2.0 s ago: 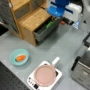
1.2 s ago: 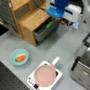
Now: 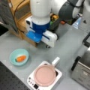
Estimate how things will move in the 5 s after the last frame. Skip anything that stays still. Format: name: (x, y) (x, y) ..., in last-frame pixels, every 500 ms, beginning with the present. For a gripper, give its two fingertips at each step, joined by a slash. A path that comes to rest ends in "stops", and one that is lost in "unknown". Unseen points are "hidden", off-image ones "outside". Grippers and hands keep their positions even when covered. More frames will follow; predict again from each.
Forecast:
gripper: (37, 40)/(47, 47) (27, 45)/(37, 52) (16, 51)/(25, 59) (8, 52)/(16, 60) (7, 53)/(16, 60) (10, 53)/(19, 60) (14, 52)/(23, 59) (16, 52)/(25, 58) (17, 54)/(25, 60) (16, 54)/(24, 60) (16, 54)/(24, 61)

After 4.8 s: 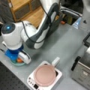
orange toy carrot: (21, 59) (21, 59) (21, 59) (21, 59) (20, 59) (18, 60) (15, 61) (14, 62) (17, 64) (23, 66) (32, 69)
turquoise bowl: (19, 57) (19, 57) (19, 57) (20, 58) (20, 58) (19, 58) (18, 58) (17, 58) (17, 58) hidden (17, 58)
gripper: (16, 54)/(24, 61) (16, 55)/(24, 61) (17, 55)/(25, 61) (21, 58)/(24, 60) (21, 58)/(24, 60) (19, 59)/(22, 61) (15, 58)/(19, 61) (15, 59)/(18, 61) (18, 61)/(22, 64) (25, 63)/(29, 66) (33, 66)/(37, 69)

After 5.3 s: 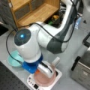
orange toy carrot: (37, 71) (41, 74) (42, 75) (44, 76) (45, 76) stops
gripper: (38, 67)/(42, 70) (42, 69)/(46, 72) (44, 72)/(48, 75) (45, 73)/(49, 76) (43, 72)/(50, 76) (41, 70)/(51, 77) (40, 69)/(51, 77) (39, 68)/(50, 76) (39, 65)/(50, 73) (39, 59)/(50, 66) (43, 51)/(54, 58)

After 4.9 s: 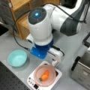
gripper: (42, 52)/(53, 59) (44, 50)/(55, 57) (44, 49)/(55, 56) (45, 48)/(56, 54) (45, 46)/(56, 52) (45, 44)/(56, 50) (47, 38)/(58, 44) (47, 33)/(58, 38) (46, 26)/(57, 30) (48, 24)/(58, 28) (49, 28)/(58, 32)

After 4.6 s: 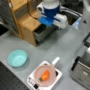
grey fabric drawer: (47, 27) (47, 27) (47, 27) (48, 27) (50, 29) (53, 30) (54, 31) stops
gripper: (49, 25)/(58, 29) (48, 28)/(57, 32) (47, 27)/(56, 32) (48, 29)/(58, 33) (53, 33)/(63, 38) (55, 34)/(65, 39) (57, 35)/(67, 40) (57, 35)/(67, 41) (56, 34)/(66, 40) (53, 33)/(63, 39) (50, 38)/(61, 44)

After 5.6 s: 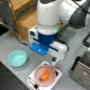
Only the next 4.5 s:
gripper: (42, 50)/(54, 57) (40, 61)/(53, 68) (42, 71)/(53, 79) (40, 74)/(50, 83) (39, 73)/(49, 82) (40, 73)/(50, 81) (40, 73)/(50, 81) (41, 72)/(51, 80) (42, 71)/(52, 80) (42, 71)/(52, 79)

